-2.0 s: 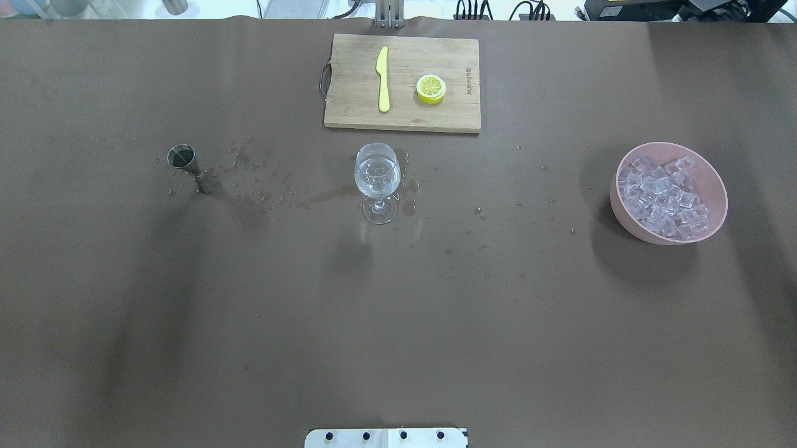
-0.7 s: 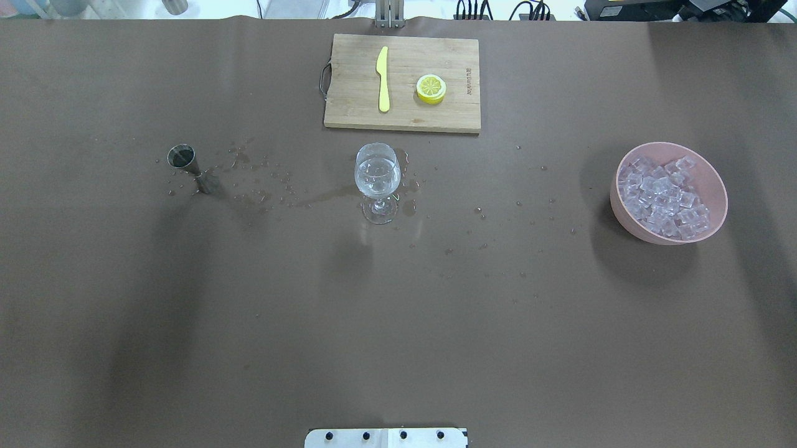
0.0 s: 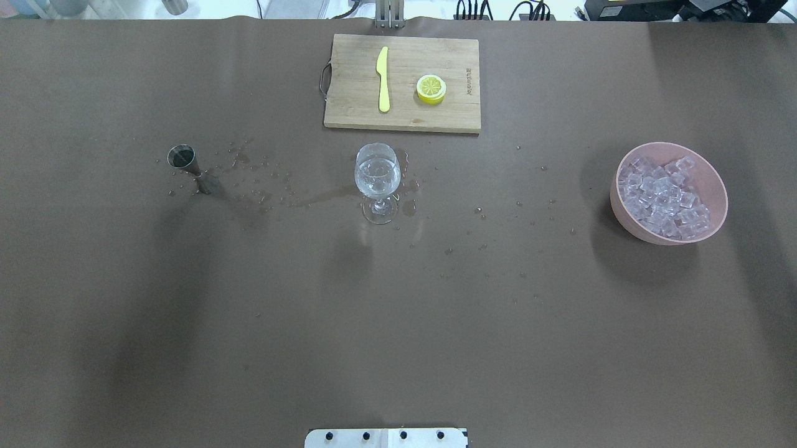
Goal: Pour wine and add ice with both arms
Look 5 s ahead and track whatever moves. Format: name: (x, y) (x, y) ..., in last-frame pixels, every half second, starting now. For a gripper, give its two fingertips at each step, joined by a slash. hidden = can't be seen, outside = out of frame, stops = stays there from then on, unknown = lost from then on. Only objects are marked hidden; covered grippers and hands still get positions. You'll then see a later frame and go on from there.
robot's left gripper: outside outside outside outside outside outside (32, 154)/(93, 147) (106, 199)/(165, 185) (160, 217)/(217, 200) (174, 210)/(226, 191) (181, 209)/(228, 189)

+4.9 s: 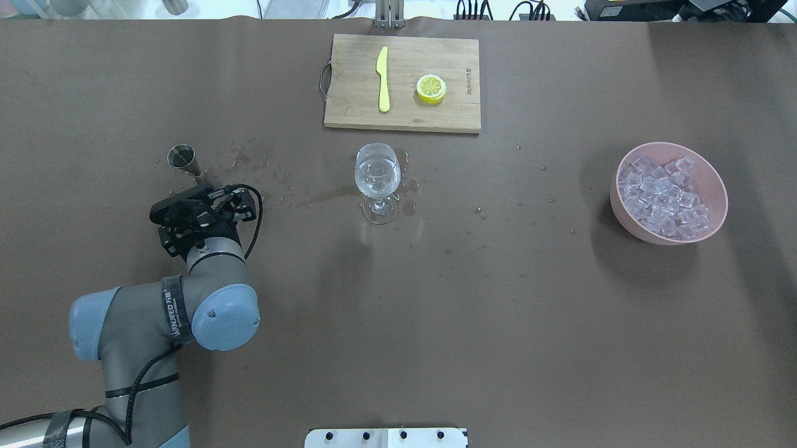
steel jigger: (192, 169) (192, 169) (192, 169) (192, 169) (192, 169) (192, 169) (192, 167) (195, 161) (198, 154) (202, 128) (214, 113)
robot's left gripper: (181, 209)/(229, 189) (179, 206)/(226, 187) (173, 203)/(219, 185) (169, 200)/(215, 182) (166, 188)/(210, 170) (169, 178)/(213, 160) (166, 173)/(206, 157) (184, 162)/(197, 157) (195, 143)/(208, 139) (204, 112)/(219, 108) (219, 101)/(235, 99)

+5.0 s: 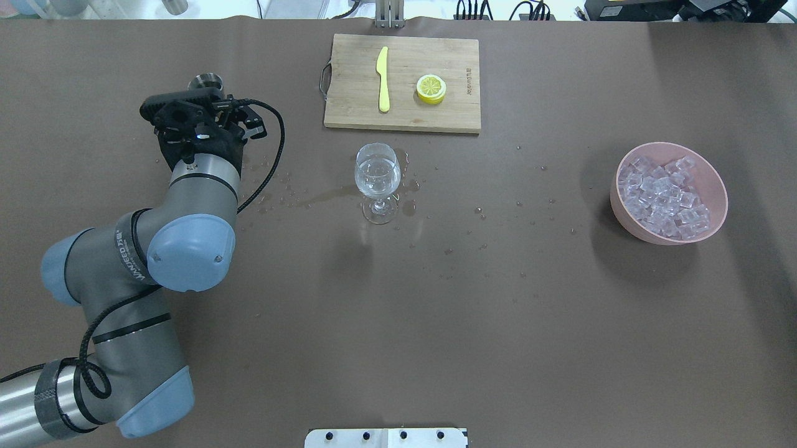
steel jigger: (215, 112) (244, 131) (273, 150) (295, 163) (300, 160) (323, 166) (362, 181) (368, 194) (372, 205) (368, 200) (366, 190)
robot's left gripper: (222, 101)/(238, 99) (269, 115)/(285, 117) (302, 146)/(316, 149) (301, 158)/(315, 163) (307, 155)/(322, 159) (334, 163)/(349, 167) (363, 175)/(379, 178) (374, 182)/(390, 185) (369, 200)/(386, 204) (362, 189)/(378, 192) (358, 174)/(375, 177)

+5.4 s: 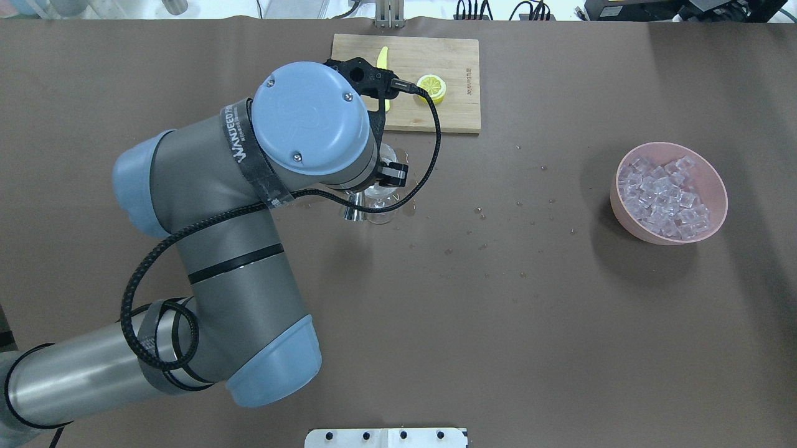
steel jigger: (365, 180) (364, 181) (380, 177) hidden hidden hidden hidden hidden hidden hidden (264, 100)
robot's left gripper: (355, 175)/(371, 178) (346, 178)/(363, 182) (367, 172)/(383, 177) (357, 174)/(373, 179) (336, 176)/(352, 182) (319, 169)/(335, 176) (315, 166)/(331, 173) (323, 174)/(338, 181) (333, 171)/(349, 178) (313, 143)/(331, 148) (257, 96)/(276, 99)

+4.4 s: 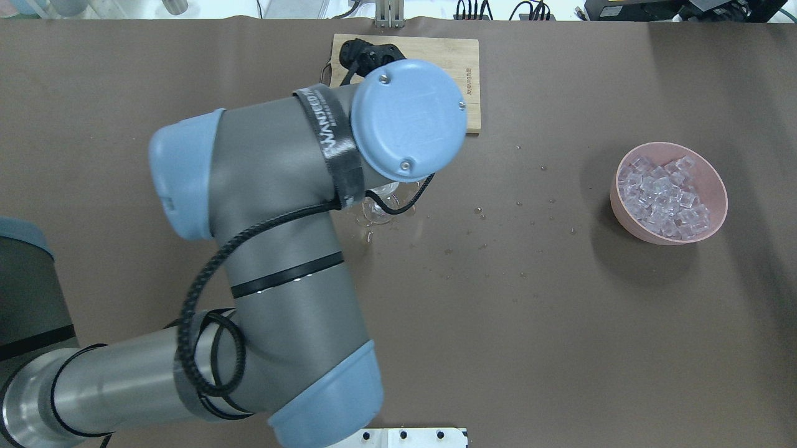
steel jigger: hidden hidden (227, 104) (125, 111) (73, 121) (91, 152) (128, 185) (143, 197) (157, 209) (164, 215) (166, 217)
robot's left gripper: (323, 155)/(340, 161) (275, 106)/(294, 110) (210, 99)/(227, 101) (130, 105)/(147, 105) (62, 111)/(79, 109) (90, 145)/(105, 141) (135, 175)/(149, 172) (144, 191)/(158, 188) (162, 199)/(176, 196) stops

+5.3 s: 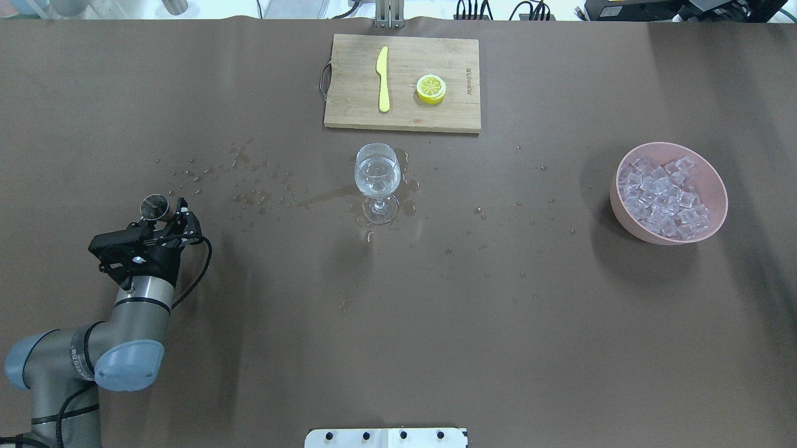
robot's left gripper: (159, 204)/(183, 200) (146, 212)/(193, 205) (158, 237)/(205, 232) (148, 268)/(196, 267) (153, 288)/(201, 288) (155, 276)/(207, 280) (130, 216)/(185, 220) (100, 123)/(158, 127) (21, 68)/(77, 74) outside/(42, 70) outside/(40, 76)
robot's right gripper: outside outside outside outside outside outside (796, 151)/outside (772, 140)/outside (707, 140)/(750, 129) (667, 167)/(709, 150) (649, 188)/(688, 169)

